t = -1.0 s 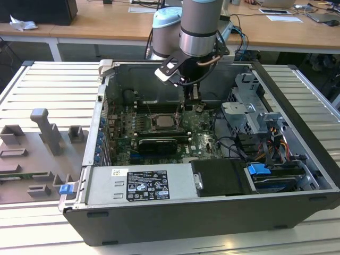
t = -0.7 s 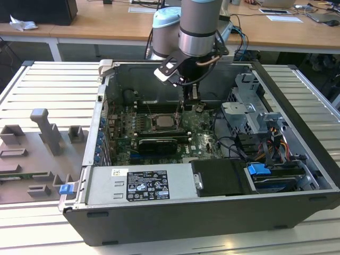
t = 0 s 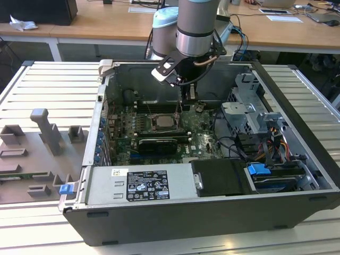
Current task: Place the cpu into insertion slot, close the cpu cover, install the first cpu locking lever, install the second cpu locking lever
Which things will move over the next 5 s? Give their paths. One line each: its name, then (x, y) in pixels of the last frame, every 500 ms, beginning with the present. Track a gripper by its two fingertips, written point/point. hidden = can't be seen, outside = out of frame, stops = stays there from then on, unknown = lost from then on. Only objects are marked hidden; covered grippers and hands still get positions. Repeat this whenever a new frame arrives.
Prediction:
metal cpu cover: (176, 112) (171, 115) (167, 119) (165, 122) stops
gripper: (186, 110)/(185, 110) (184, 110)/(184, 110) (182, 111)/(182, 110) (180, 111)/(180, 111) (177, 114)/(177, 113) (173, 115)/(173, 115) (170, 116)/(170, 115) (168, 116)/(168, 116) (165, 116)/(165, 116) stops

